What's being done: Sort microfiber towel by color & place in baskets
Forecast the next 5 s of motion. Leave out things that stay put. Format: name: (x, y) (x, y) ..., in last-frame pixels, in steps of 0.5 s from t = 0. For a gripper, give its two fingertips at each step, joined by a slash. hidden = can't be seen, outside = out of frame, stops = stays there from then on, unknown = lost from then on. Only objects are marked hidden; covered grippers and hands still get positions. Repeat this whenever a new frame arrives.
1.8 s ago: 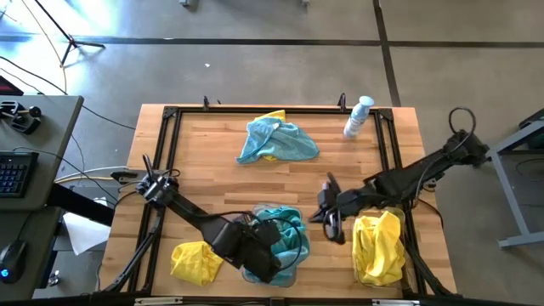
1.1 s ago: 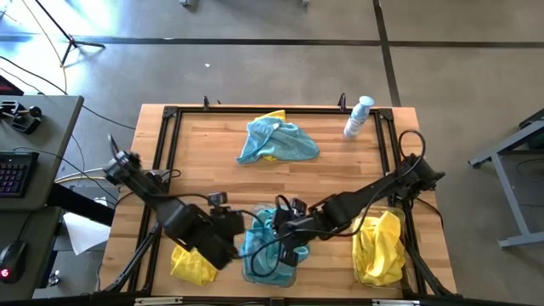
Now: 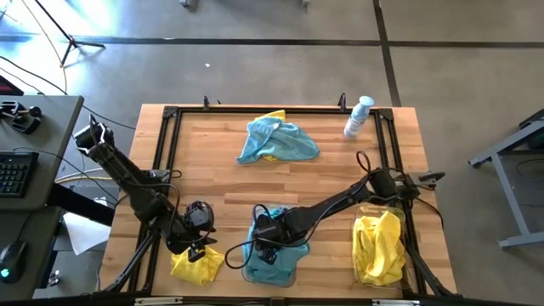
yellow microfiber towel: (196, 262) (196, 262) (196, 262) (196, 262) (196, 262) (196, 262) (196, 262) (196, 262) (196, 263) (195, 263) (201, 246)
robot's left gripper: (215, 232)/(217, 241) (215, 233)/(217, 242) (215, 233)/(217, 242) (216, 232)/(218, 240) (218, 230)/(222, 236) (223, 228)/(228, 234) (224, 227)/(229, 232) (219, 211)/(225, 215) (210, 226)/(215, 228) (197, 248)/(203, 250) (198, 253)/(202, 254)
robot's right gripper: (272, 240)/(272, 240) (270, 242)/(271, 240) (275, 236)/(277, 228) (291, 219)/(291, 218) (293, 202)/(293, 202) (303, 197)/(303, 197) (322, 192)/(322, 192) (322, 186)/(322, 186) (321, 181)/(321, 181) (322, 183)/(322, 183) (323, 187)/(323, 187)

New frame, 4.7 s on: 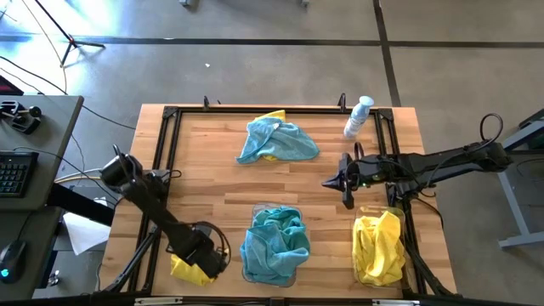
yellow microfiber towel: (195, 263) (206, 235) (222, 205) (257, 167) (257, 169) (256, 163) (280, 165) (336, 205) (398, 264) (383, 254) (380, 249)
robot's left gripper: (196, 253)/(203, 255) (198, 249)/(199, 249) (211, 192)/(211, 192) (245, 149)/(245, 149) (253, 143)/(253, 143) (252, 137)/(252, 137) (251, 134)/(252, 140) (246, 141)/(247, 147) (244, 148)/(245, 153) stops
robot's right gripper: (322, 185)/(322, 185) (324, 187)/(324, 187) (317, 175)/(318, 174) (282, 159)/(286, 150) (245, 151)/(252, 134) (247, 149)/(249, 147) (271, 154)/(271, 153) (325, 190)/(325, 190) (379, 239)/(380, 239) (376, 231)/(376, 231) (367, 248)/(368, 248)

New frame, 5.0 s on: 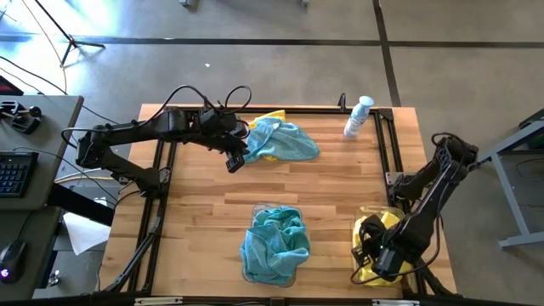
robot's right gripper: (367, 248)/(368, 248) (370, 251)/(377, 247) (374, 243)/(385, 237) (377, 246)/(388, 242) (371, 246)/(378, 242) (380, 251)/(388, 248) (387, 245)/(395, 242) (383, 242)/(384, 242) (370, 239)/(372, 238) (373, 240)/(382, 237) (375, 251)/(383, 247)

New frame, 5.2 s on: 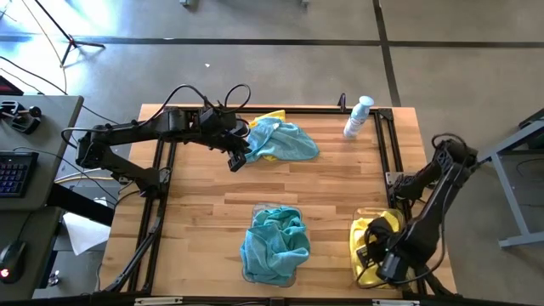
light blue microfiber towel: (277, 141) (277, 141) (277, 141) (277, 141) (277, 141) (277, 141) (277, 141) (277, 141) (278, 143) (271, 154) (263, 196)
robot's left gripper: (249, 146)/(251, 151) (249, 146)/(251, 151) (249, 146)/(251, 151) (251, 145)/(253, 148) (263, 163)/(265, 167) (261, 158)/(264, 161) (250, 153)/(253, 156) (247, 159)/(250, 162) (252, 151)/(252, 151) (268, 145)/(268, 145) (255, 187)/(255, 187)
robot's right gripper: (373, 251)/(378, 249) (367, 251)/(369, 250) (374, 250)/(380, 248) (373, 228)/(374, 226) (357, 203)/(357, 203) (333, 191)/(333, 191) (331, 167)/(331, 167) (332, 160)/(332, 160) (342, 171)/(342, 171) (351, 171)/(351, 171) (351, 172)/(351, 172)

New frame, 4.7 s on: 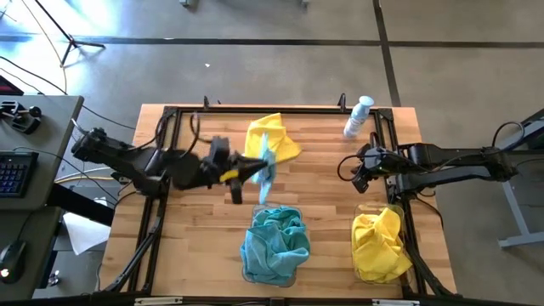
light blue microfiber towel: (265, 169) (262, 214) (264, 225) (271, 228) (277, 230) (283, 233) stops
robot's left gripper: (268, 160)/(268, 160) (249, 202)/(249, 202) (254, 218)/(254, 218) (248, 222)/(248, 222) (270, 237)/(270, 237) (268, 213)/(268, 213) (275, 231)/(275, 231) (277, 231)/(277, 231) (280, 230)/(281, 231) (279, 228)/(284, 230) (272, 223)/(277, 225)

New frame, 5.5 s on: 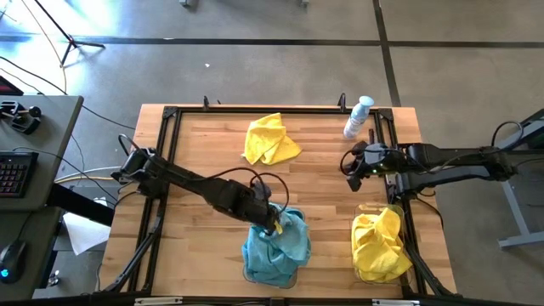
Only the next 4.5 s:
yellow microfiber towel: (269, 141) (269, 141) (269, 141) (269, 141) (269, 145) (264, 146) (269, 148) (291, 163) (319, 215) (364, 245)
robot's left gripper: (262, 211)/(266, 214) (248, 189)/(250, 195) (223, 177)/(225, 182) (212, 177)/(214, 181) (214, 179)/(216, 183) (214, 178)/(216, 182) (214, 171)/(216, 175) (220, 169)/(221, 173) stops
robot's right gripper: (340, 170)/(340, 170) (305, 172)/(306, 169) (271, 157)/(278, 150) (259, 148)/(272, 142) (267, 161)/(278, 156) (268, 166)/(270, 165) (268, 145)/(268, 145) (309, 162)/(309, 162) (334, 215)/(334, 215) (383, 251)/(384, 251)

